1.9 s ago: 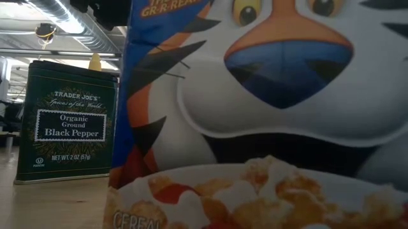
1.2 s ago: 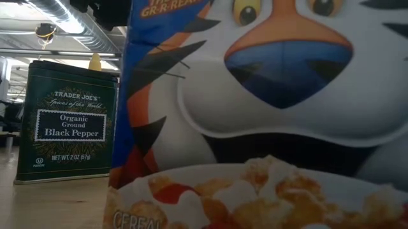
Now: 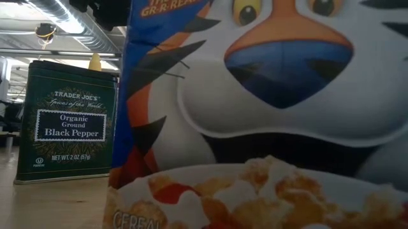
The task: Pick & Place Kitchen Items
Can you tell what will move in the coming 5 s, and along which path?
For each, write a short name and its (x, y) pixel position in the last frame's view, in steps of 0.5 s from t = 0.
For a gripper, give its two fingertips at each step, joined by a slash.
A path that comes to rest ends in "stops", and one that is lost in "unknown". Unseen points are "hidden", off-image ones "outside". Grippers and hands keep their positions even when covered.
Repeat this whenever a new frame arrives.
robot's left gripper: (143, 22)/(133, 5) (143, 20)/(132, 1) (143, 21)/(133, 2) (143, 25)/(131, 10) (143, 26)/(130, 12) stops
robot's right gripper: outside (295, 14)/(302, 17) (308, 43)/(316, 45) (315, 70)/(324, 71) (310, 79)/(317, 80) (316, 79)/(322, 80) (313, 81)/(317, 82) (317, 90)/(318, 90) (314, 90)/(313, 90) (309, 92)/(307, 94) (301, 93)/(299, 94)

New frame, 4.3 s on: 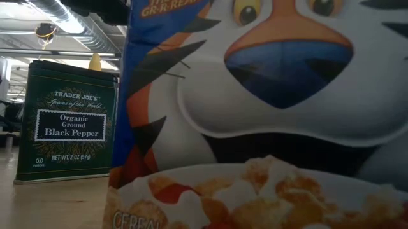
robot's left gripper: (144, 23)/(129, 14) (144, 22)/(129, 14) (144, 22)/(129, 13) (145, 22)/(129, 14) (150, 29)/(136, 21) stops
robot's right gripper: (315, 92)/(313, 93) (304, 92)/(302, 94) (299, 96)/(296, 97) (299, 104)/(295, 105) (297, 104)/(294, 105) (296, 104)/(293, 105) (296, 104)/(293, 105) (295, 104)/(293, 105) (297, 106)/(294, 107) (297, 111)/(293, 111) (296, 111)/(292, 111)

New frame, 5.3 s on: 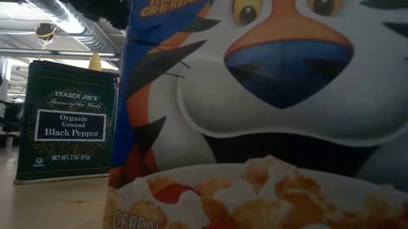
robot's left gripper: (151, 28)/(138, 20) (151, 28)/(138, 20) (151, 28)/(138, 20) (151, 27)/(137, 19) (151, 25)/(135, 18) (153, 21)/(137, 16) (152, 22)/(137, 14) (151, 25)/(138, 11) (148, 32)/(136, 16) (146, 51)/(133, 40) (146, 53)/(133, 42)
robot's right gripper: (296, 111)/(292, 111) (296, 111)/(293, 111) (296, 111)/(294, 111) (296, 111)/(293, 111) (296, 111)/(292, 111) (296, 92)/(292, 94) (281, 60)/(277, 63) (272, 30)/(272, 40) (295, 53)/(305, 62) (340, 70)/(356, 72) (324, 81)/(338, 83)

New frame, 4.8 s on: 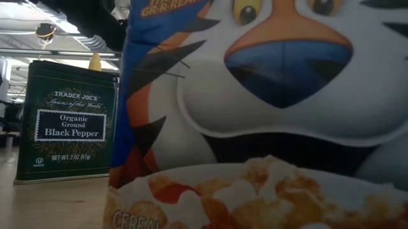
robot's right gripper: (326, 78)/(342, 81) (320, 81)/(335, 83) (332, 99)/(348, 100) (318, 105)/(333, 106) (316, 108)/(332, 109) (318, 119)/(332, 120) (316, 119)/(330, 120) (315, 119)/(329, 120) (315, 119)/(329, 120) (318, 119)/(330, 120) (320, 119)/(328, 120)

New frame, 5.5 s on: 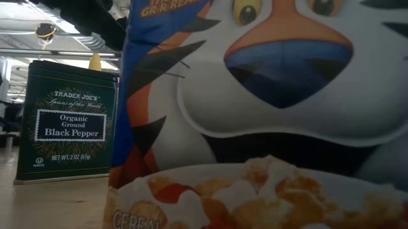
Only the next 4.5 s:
robot's left gripper: (144, 52)/(128, 39) (142, 54)/(129, 37) (152, 40)/(141, 20) (156, 37)/(145, 19) (157, 39)/(149, 23) (157, 39)/(148, 23) (157, 39)/(148, 23) (156, 40)/(148, 24) (156, 40)/(148, 24) (150, 47)/(139, 32)
robot's right gripper: (324, 110)/(331, 112) (298, 70)/(303, 75) (266, 53)/(271, 57) (257, 88)/(261, 90) (261, 97)/(265, 99) (261, 107)/(265, 109) (261, 116)/(264, 118) (260, 116)/(265, 118) (254, 97)/(260, 100) (243, 61)/(248, 69)

